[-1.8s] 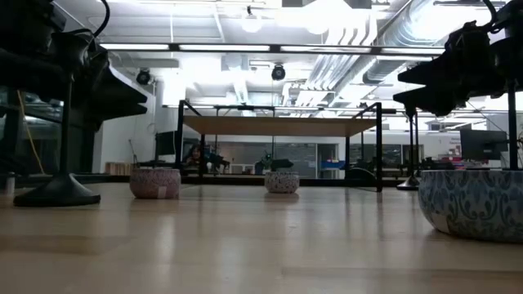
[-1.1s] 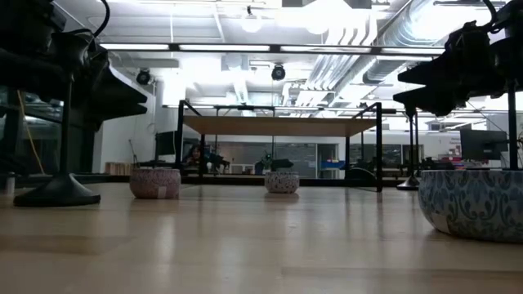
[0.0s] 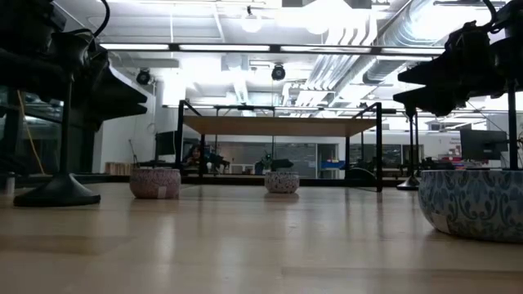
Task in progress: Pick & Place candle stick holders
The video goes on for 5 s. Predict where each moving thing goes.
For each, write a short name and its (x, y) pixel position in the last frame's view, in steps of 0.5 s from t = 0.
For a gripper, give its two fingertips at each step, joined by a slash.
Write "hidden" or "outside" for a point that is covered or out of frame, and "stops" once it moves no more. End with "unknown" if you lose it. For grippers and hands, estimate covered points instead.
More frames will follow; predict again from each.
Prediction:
robot's right gripper: (398, 79)/(394, 98) (393, 86)/(399, 102) (403, 99)/(428, 108) (411, 102)/(441, 107) (410, 104)/(439, 105) (409, 101)/(438, 103) (415, 100)/(447, 102) (413, 94)/(444, 98) (406, 100)/(436, 102) (401, 104)/(430, 105) (398, 112)/(428, 115)

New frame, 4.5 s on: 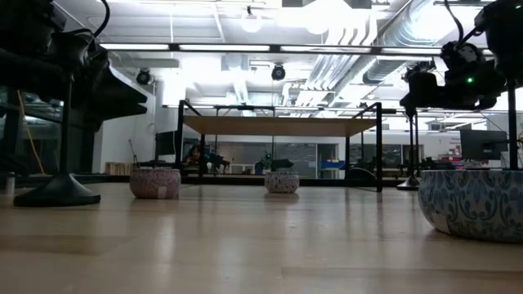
black candlestick holder: (411, 146) (411, 146) (411, 146) (411, 146) (411, 146) (411, 146) (410, 146) (408, 145) (402, 130) (394, 92) (376, 67)
robot's right gripper: (401, 104)/(430, 105) (398, 112)/(428, 115) (398, 104)/(426, 108) (393, 106)/(417, 110) (392, 103)/(413, 107) (394, 103)/(411, 107) (397, 104)/(409, 106) (397, 104)/(406, 106) (385, 93)/(394, 95) (379, 53)/(387, 54) (362, 28)/(369, 31)

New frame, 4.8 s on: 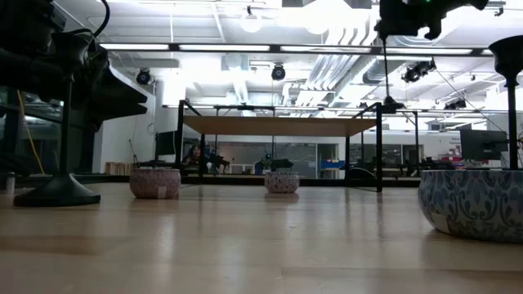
black candlestick holder: (387, 70) (361, 62) (360, 41) (332, 46) (320, 70) (320, 79) (321, 84) (323, 88) (326, 89) (331, 88) (333, 88)
robot's right gripper: (374, 29)/(381, 32) (350, 24)/(356, 28) outside/(356, 3) outside/(328, 3) (308, 37)/(315, 40) (310, 54)/(318, 56) (312, 58)/(320, 60) (308, 61)/(316, 63) (306, 61)/(314, 63) (306, 66)/(317, 68) (317, 57)/(328, 59)

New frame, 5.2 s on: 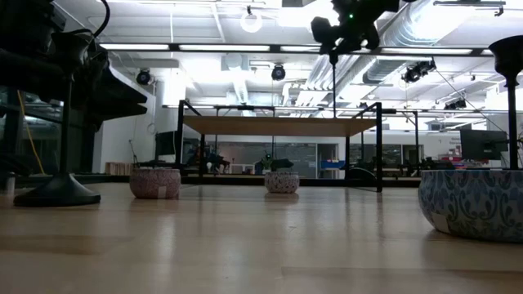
robot's right gripper: (320, 54)/(332, 55) (320, 54)/(333, 54) (324, 48)/(339, 49) (334, 30)/(349, 33) (343, 19)/(357, 24) (345, 19)/(357, 25) (350, 15)/(360, 23) (356, 14)/(363, 25) (373, 17)/(377, 30) (392, 16)/(395, 32) (420, 27)/(419, 43)

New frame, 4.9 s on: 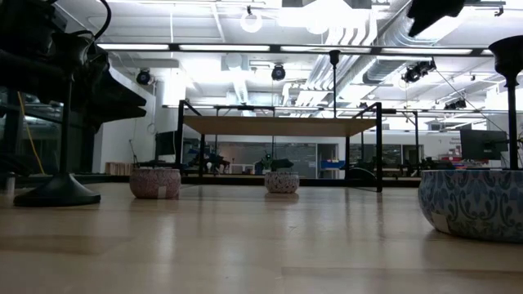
black candlestick holder: (512, 127) (512, 127) (512, 127) (512, 127) (512, 127) (512, 127) (512, 127) (511, 126) (486, 108) (424, 71) (362, 33)
robot's right gripper: (409, 20)/(410, 37) (467, 5)/(456, 26) outside/(518, 41) outside outside/(509, 63) (505, 53)/(491, 71) (497, 62)/(488, 73) (496, 64)/(489, 72) (489, 52)/(481, 62) (420, 34)/(416, 46) outside/(363, 2)

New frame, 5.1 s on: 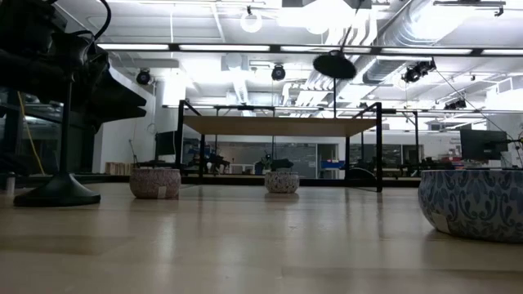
black candlestick holder: (350, 25) (339, 33) (337, 61) (342, 77) (344, 79) (343, 77) (337, 76) (330, 78) (322, 80) stops
robot's right gripper: outside outside/(337, 3) (326, 41)/(331, 45) (332, 54)/(339, 56) (336, 58)/(343, 60) (333, 57)/(340, 59) (331, 55)/(337, 58) (320, 50)/(327, 53) (314, 61)/(321, 64) stops

